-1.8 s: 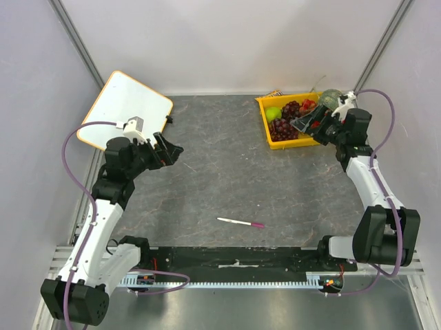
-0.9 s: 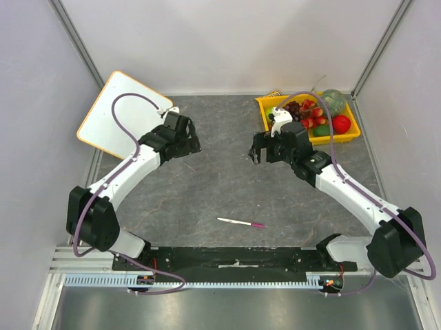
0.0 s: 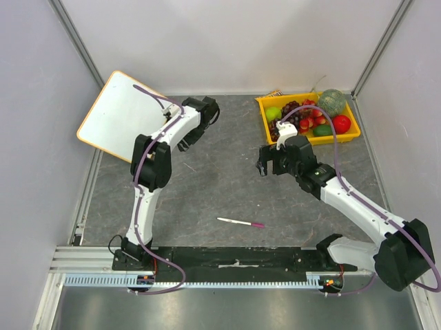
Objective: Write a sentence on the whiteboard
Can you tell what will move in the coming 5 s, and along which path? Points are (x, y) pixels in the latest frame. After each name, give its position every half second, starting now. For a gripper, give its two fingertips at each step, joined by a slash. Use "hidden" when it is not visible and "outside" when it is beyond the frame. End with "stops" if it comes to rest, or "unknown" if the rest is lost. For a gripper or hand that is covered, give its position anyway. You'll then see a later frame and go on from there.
robot's left gripper: (180, 150)/(189, 140) (170, 158)/(178, 150) (171, 159)/(178, 152) (183, 145)/(192, 138) (181, 134)/(189, 127) (176, 128)/(182, 123) (167, 127)/(172, 123) (168, 127)/(170, 125) (169, 133)/(171, 131) (181, 128)/(185, 126) (184, 114)/(193, 111)
robot's right gripper: (257, 164)/(279, 158) (258, 165)/(279, 160) (257, 166)/(278, 160) (257, 166)/(278, 160) (257, 167)/(278, 161) (257, 168)/(277, 162) (256, 169)/(277, 163) (256, 169)/(277, 163) (256, 170)/(276, 164) (255, 171)/(276, 165) (251, 172)/(270, 166)

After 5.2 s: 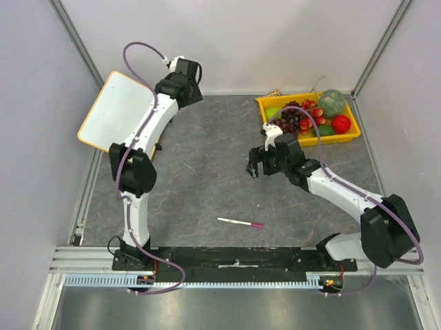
robot's left gripper: (187, 102)/(197, 98) (188, 94)/(202, 91) (188, 90)/(205, 91) (196, 96)/(209, 101) (200, 102)/(211, 106) (201, 105)/(210, 109) (201, 108)/(209, 111) (200, 112)/(208, 115) (200, 115)/(207, 117) (200, 118)/(208, 120) (201, 121)/(208, 122)
robot's right gripper: (247, 168)/(266, 162) (220, 159)/(236, 151) (180, 161)/(192, 152) (167, 156)/(179, 150) (161, 151)/(170, 149) (157, 148)/(164, 148) (156, 147)/(161, 147) (157, 148)/(159, 149) (155, 148)/(160, 149) (151, 150)/(158, 149) (150, 151)/(156, 150)

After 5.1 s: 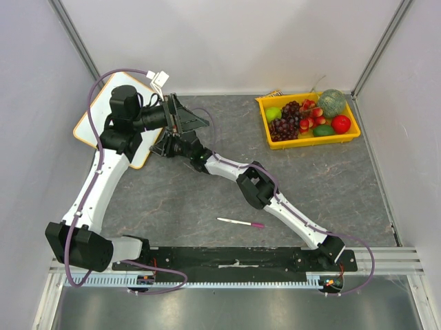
yellow-framed whiteboard: (123, 119) (123, 119) (124, 120) (126, 121) (126, 121) (126, 121) (126, 121) (126, 121) (130, 124) (145, 129) (173, 134)
robot's left gripper: (201, 121)/(208, 123) (201, 123)/(208, 124) (200, 127)/(208, 127) (197, 130)/(206, 131) (197, 131)/(205, 132) (197, 132)/(206, 133) (198, 133)/(206, 133) (198, 134)/(206, 135) (198, 136)/(206, 136) (197, 140)/(206, 140) (197, 145)/(205, 144)
robot's right gripper: (151, 151)/(155, 150) (151, 152)/(154, 151) (159, 156)/(161, 156) (169, 159)/(169, 159) (157, 151)/(166, 151) (151, 150)/(160, 150) (149, 154)/(156, 153) (152, 154)/(156, 154) (156, 155)/(159, 155) (171, 159)/(175, 159) (198, 164)/(202, 164)

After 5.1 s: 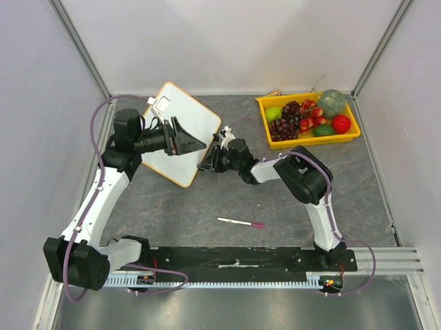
yellow-framed whiteboard: (176, 134) (192, 141) stops
white marker with magenta cap: (240, 223) (240, 223) (240, 223) (240, 223) (240, 223) (240, 223) (240, 223) (241, 221) (240, 215) (236, 201) (234, 175)
robot's left gripper: (197, 145)/(205, 145) (197, 149)/(205, 148) (193, 151)/(203, 152) (207, 166)/(217, 173) (227, 200)/(238, 215) (223, 215)/(233, 233) (225, 215)/(234, 232) (232, 218)/(235, 226) (236, 221)/(236, 221) (231, 201)/(231, 201) (229, 182)/(229, 182)
robot's right gripper: (200, 165)/(204, 166) (212, 177)/(216, 177) (207, 174)/(219, 174) (231, 161)/(248, 158) (261, 174)/(280, 171) (264, 176)/(281, 175) (266, 175)/(279, 174) (266, 177)/(279, 177) (268, 175)/(282, 175) (270, 164)/(284, 161) (239, 180)/(246, 172)

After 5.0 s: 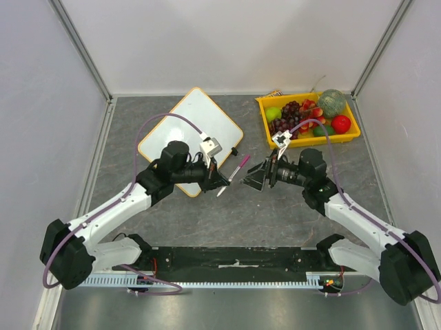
white marker with magenta cap: (234, 175) (234, 177) (236, 175) (238, 174) (240, 173) (243, 173) (253, 163) (264, 155) (265, 157) stops
robot's left gripper: (229, 182)/(229, 182) (231, 183)/(231, 183) (229, 184)/(232, 189) (232, 186)/(232, 186) (234, 188)/(234, 188) (233, 190)/(233, 190) (230, 184)/(234, 196) (213, 185)/(227, 190) (209, 188)/(227, 188) (210, 186)/(224, 183) (206, 182)/(212, 181)
robot's right gripper: (240, 180)/(248, 172) (232, 174)/(232, 174) (235, 170)/(235, 170) (232, 174)/(239, 165) (233, 179)/(234, 172) (233, 183)/(233, 181) (234, 179)/(234, 179) (258, 159)/(258, 159) (259, 162)/(259, 162) (260, 164)/(260, 164) (260, 166)/(260, 166)

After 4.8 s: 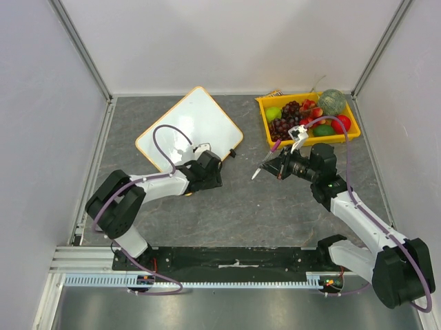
yellow-framed whiteboard: (190, 140) (193, 135) (197, 140) (198, 143) (198, 143) (198, 141) (206, 141) (220, 148) (236, 167) (240, 177) (243, 182)
robot's left gripper: (207, 183)/(219, 181) (205, 181)/(205, 181) (204, 188)/(204, 188) (219, 207)/(219, 207) (202, 202)/(220, 201) (200, 189)/(216, 187) (205, 184)/(205, 184) (213, 191)/(213, 191) (222, 211)/(222, 211) (229, 225)/(229, 225) (231, 229)/(233, 229)

